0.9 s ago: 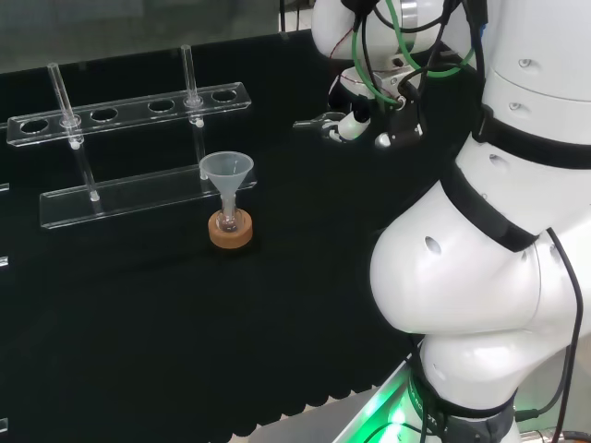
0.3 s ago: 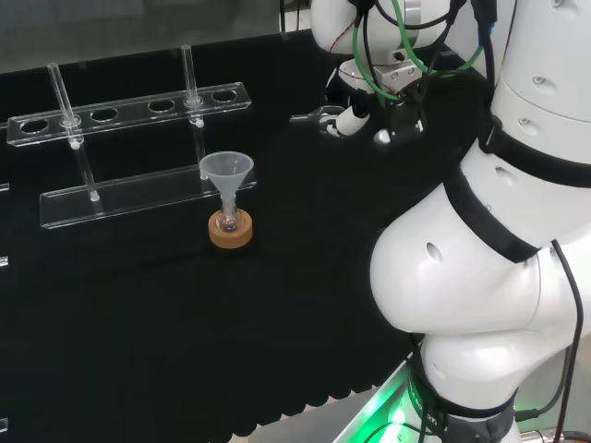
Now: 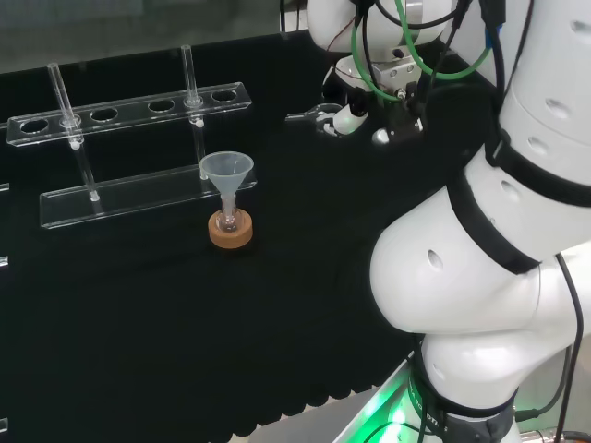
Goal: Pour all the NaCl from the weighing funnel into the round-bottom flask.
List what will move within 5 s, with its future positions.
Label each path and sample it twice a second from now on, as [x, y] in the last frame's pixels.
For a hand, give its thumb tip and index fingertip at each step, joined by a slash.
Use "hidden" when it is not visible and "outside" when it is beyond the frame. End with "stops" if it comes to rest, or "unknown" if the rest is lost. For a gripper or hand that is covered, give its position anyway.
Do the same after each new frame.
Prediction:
clear glass weighing funnel: [319, 114] [297, 117] [278, 133] [272, 134] [269, 138] [267, 141] [266, 140] [264, 139] [260, 138] stops
five-fingered robot hand: [335, 127]/[328, 107] [312, 132]/[306, 110] [294, 146]/[286, 124] [289, 145]/[281, 123] [287, 147]/[278, 125] [287, 149]/[278, 127] [285, 148]/[276, 126] [283, 146]/[274, 124] [279, 146]/[270, 123] [277, 145]/[268, 122] [275, 145]/[265, 121]

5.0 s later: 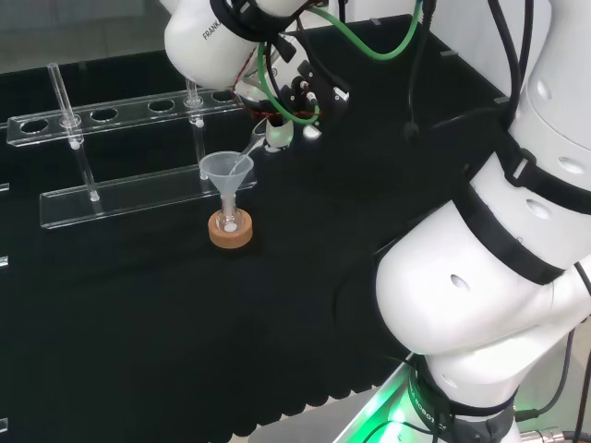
clear glass weighing funnel: [256, 138] [253, 136] [252, 135] [251, 136] [250, 136] [250, 138] [249, 138] [252, 133] [255, 129] [259, 122] [262, 118]
five-fingered robot hand: [275, 145]/[265, 121] [272, 143]/[262, 119] [270, 142]/[261, 118] [270, 142]/[259, 118] [268, 142]/[257, 118] [267, 143]/[256, 119] [266, 143]/[255, 119] [270, 141]/[259, 117] [274, 138]/[264, 114] [279, 133]/[270, 110] [283, 130]/[273, 108]

